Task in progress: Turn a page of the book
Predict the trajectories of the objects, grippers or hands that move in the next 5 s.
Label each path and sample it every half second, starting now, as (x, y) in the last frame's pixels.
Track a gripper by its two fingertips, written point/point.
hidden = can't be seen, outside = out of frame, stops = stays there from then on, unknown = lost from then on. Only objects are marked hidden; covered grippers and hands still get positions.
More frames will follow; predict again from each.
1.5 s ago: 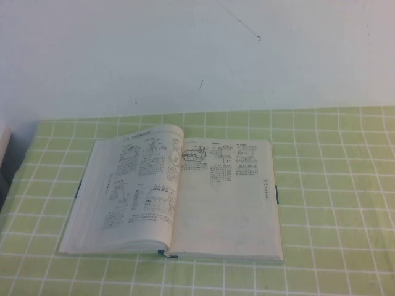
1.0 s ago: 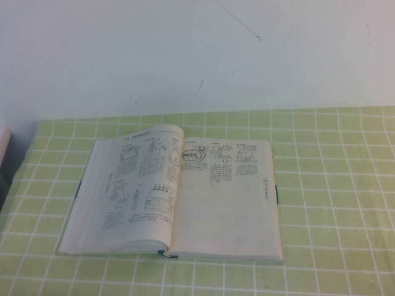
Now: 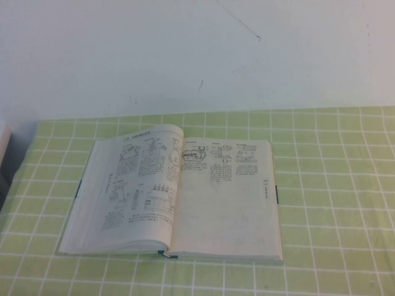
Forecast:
robot's left gripper: outside outside outside outside outside outside outside outside (66, 151)/(66, 151) (101, 167)/(101, 167) (125, 197)/(125, 197)
robot's right gripper: outside outside outside outside outside outside outside outside (387, 166)/(388, 165) (268, 180)/(280, 173) (247, 191)/(263, 189)

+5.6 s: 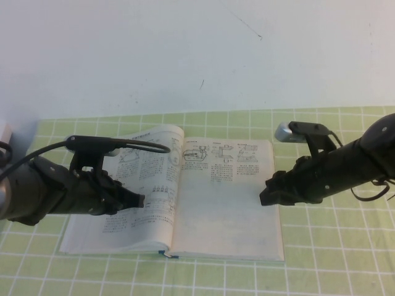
book page with diagrams: (226, 197) (223, 197) (221, 196) (219, 196) (219, 196) (218, 195) (217, 195) (213, 194) (209, 192) (208, 192) (216, 192)
robot's right gripper: (262, 201)/(278, 200) (253, 200)/(268, 199) (250, 199)/(265, 198) (237, 190)/(250, 191) (230, 187)/(243, 189) (233, 186)/(246, 189) (238, 198)/(251, 200) (231, 193)/(244, 194) (220, 176)/(232, 179) (228, 179)/(242, 181) (227, 196)/(240, 198)

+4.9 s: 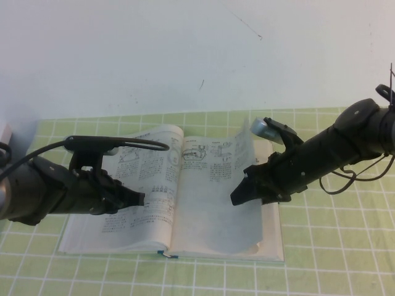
book page with diagrams: (217, 194) (209, 187) (206, 184) (205, 182) (203, 179) (201, 176) (199, 174) (212, 176) (219, 180) (212, 178) (199, 172)
robot's left gripper: (125, 197)/(125, 197) (139, 183)/(139, 183) (186, 186)/(186, 186) (258, 240)/(258, 240) (243, 239)/(243, 239) (235, 226)/(235, 226) (221, 213)/(221, 213) (211, 204)/(211, 204) (210, 202)/(210, 202) (173, 198)/(173, 198) (151, 144)/(151, 144)
robot's right gripper: (232, 200)/(245, 203) (211, 174)/(222, 178) (207, 163)/(217, 168) (206, 162)/(216, 167) (205, 161)/(214, 166) (202, 159)/(210, 164) (198, 143)/(203, 147) (264, 168)/(265, 168) (256, 214)/(256, 214) (235, 209)/(235, 209) (204, 176)/(204, 176)

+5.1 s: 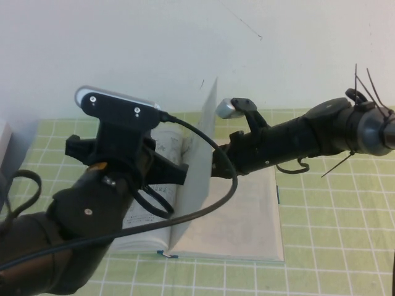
book page with diagrams: (196, 171) (133, 188) stops
robot's left gripper: (146, 132)/(146, 132) (126, 130)/(126, 130) (209, 157)/(209, 157) (217, 171)/(217, 171) (209, 179)/(209, 179) (173, 150)/(173, 150) (161, 154)/(161, 154) (150, 160)/(150, 160) (139, 165)/(139, 165) (129, 171)/(129, 171) (119, 178)/(119, 178)
robot's right gripper: (194, 173)/(194, 173) (174, 181)/(174, 181) (296, 126)/(296, 125) outside outside outside outside outside outside outside outside

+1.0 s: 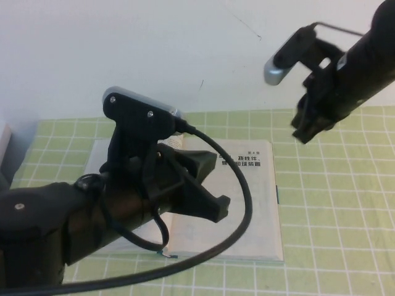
robot's left gripper: (209, 157)/(209, 157) (217, 171)/(217, 171) (209, 179)/(209, 179) (173, 150)/(173, 150) (161, 154)/(161, 154) (150, 160)/(150, 160) (139, 165)/(139, 165) (129, 171)/(129, 171) (119, 178)/(119, 178) (109, 185)/(109, 185) (101, 193)/(101, 193)
robot's right gripper: (296, 126)/(296, 125) outside outside outside outside outside outside outside outside outside outside

